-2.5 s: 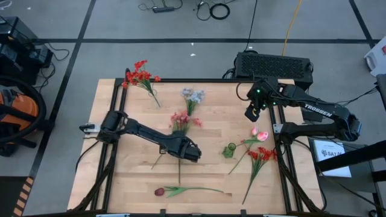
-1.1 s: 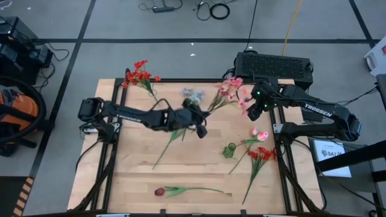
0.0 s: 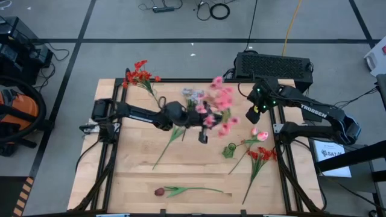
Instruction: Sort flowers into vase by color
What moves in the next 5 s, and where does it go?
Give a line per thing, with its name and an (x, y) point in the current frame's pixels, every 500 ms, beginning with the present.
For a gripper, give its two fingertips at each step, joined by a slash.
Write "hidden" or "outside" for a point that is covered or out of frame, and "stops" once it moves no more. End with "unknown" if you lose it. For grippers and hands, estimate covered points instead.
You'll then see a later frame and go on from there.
pink flower bunch: (221, 108) (244, 122) (250, 133) (249, 124) (247, 124) (245, 125) stops
robot's left gripper: (227, 120)/(227, 120) (239, 132)/(239, 132) (239, 138)/(239, 139) (237, 137)/(237, 141) (230, 134)/(231, 141) (209, 120)/(210, 128) (182, 117)/(184, 123) (170, 119)/(173, 125) (170, 121)/(173, 126) (172, 123)/(175, 128) (173, 123)/(176, 128)
robot's right gripper: (246, 115)/(249, 111) (248, 115)/(251, 111) (250, 116)/(252, 112) (250, 117)/(253, 112) (250, 117)/(253, 112) (250, 116)/(254, 113) (254, 116)/(260, 114) (258, 119)/(264, 119) (258, 118)/(264, 118) (258, 115)/(265, 115) (259, 127)/(264, 127)

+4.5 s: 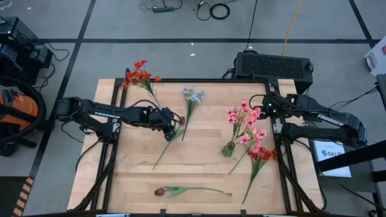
red flower bunch: (258, 166) (258, 166) (258, 166) (258, 166) (258, 166) (258, 166) (258, 166) (258, 166) (253, 166) (261, 155) (265, 141)
robot's right gripper: (259, 114)/(265, 114) (259, 126)/(264, 126) (264, 138)/(266, 138) (268, 145)/(268, 145) (270, 158)/(271, 158) (267, 167)/(267, 167) (255, 175)/(258, 175) (251, 175)/(259, 174) (252, 176)/(253, 176) (263, 166)/(263, 166) (266, 155)/(266, 155)

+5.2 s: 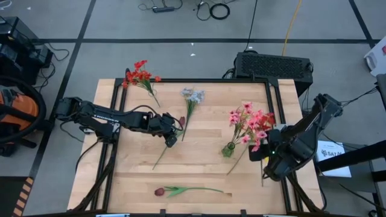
red flower bunch: (263, 136) (260, 122) (263, 107) (275, 85) (296, 63) (302, 55) (266, 55) (221, 51) (186, 59) (177, 65) (167, 70)
robot's left gripper: (174, 129)/(177, 134) (174, 130)/(177, 134) (174, 130)/(177, 135) (173, 130)/(175, 135) (176, 128)/(179, 133) (181, 124)/(183, 128) (167, 118)/(169, 123) (157, 120)/(157, 126) (156, 121)/(156, 126) (149, 118)/(148, 122) (148, 117)/(147, 122)
robot's right gripper: (261, 149)/(261, 149) (257, 135)/(257, 135) (258, 123)/(258, 123) (266, 106)/(266, 106) (279, 85)/(279, 85) (284, 72)/(284, 71) (234, 76)/(234, 76) (208, 59)/(208, 59) (189, 70)/(189, 70) (172, 80)/(172, 80) (161, 79)/(161, 79)

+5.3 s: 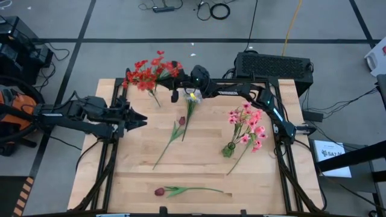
red flower bunch: (162, 74) (157, 78) (153, 83) stops
dark purple tulip: (172, 138) (172, 138) (172, 138) (172, 138) (172, 138) (172, 138) (172, 138) (171, 138) (169, 138) (164, 121) (150, 97)
robot's left gripper: (148, 118)/(147, 123) (147, 118)/(146, 123) (147, 119)/(146, 124) (146, 118)/(146, 123) (150, 116)/(151, 121) (159, 117)/(161, 122) (174, 121)/(178, 126) (175, 130)/(179, 134) (171, 135)/(174, 138) (177, 122)/(177, 122) (148, 93)/(148, 93)
robot's right gripper: (155, 79)/(155, 79) (155, 84)/(155, 84) (155, 86)/(156, 83) (165, 90)/(167, 82) (196, 94)/(199, 88) (236, 96)/(239, 93) (250, 103)/(253, 101) (256, 112)/(260, 110) stops

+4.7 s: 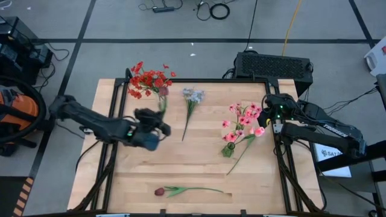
dark purple tulip: (160, 110) (144, 88) (146, 80) (149, 74) (153, 78) (142, 81) (156, 104) (150, 91) (142, 81) (141, 81) (151, 82)
robot's left gripper: (165, 109)/(166, 110) (149, 90)/(149, 90) (171, 75)/(171, 75) (156, 79)/(156, 79) (159, 80)/(159, 80) (152, 84)/(152, 84) (162, 108)/(162, 108) (156, 93)/(156, 94) (151, 83)/(151, 83) (150, 81)/(150, 81) (157, 87)/(157, 87)
robot's right gripper: (255, 114)/(258, 112) (254, 113)/(258, 110) (255, 111)/(258, 109) (255, 111)/(259, 109) (255, 110)/(259, 108) (256, 109)/(260, 107) stops

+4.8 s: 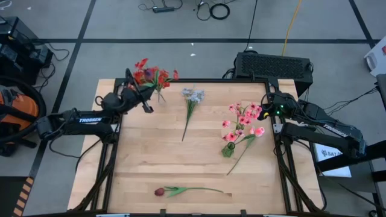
red flower bunch: (156, 81) (156, 89) (157, 89) (158, 88) (158, 85) stops
dark purple tulip: (151, 81) (150, 85) (151, 85) (153, 85) (155, 84) (155, 86) (156, 89) (157, 90) (159, 91) stops
robot's left gripper: (157, 85)/(157, 85) (155, 90)/(155, 90) (154, 89)/(156, 91) (155, 86)/(158, 91) (156, 90)/(160, 95) (152, 96)/(155, 100) (153, 100)/(156, 105) (162, 115)/(165, 120) (182, 123)/(186, 127) (197, 120)/(202, 125) (196, 107)/(202, 111)

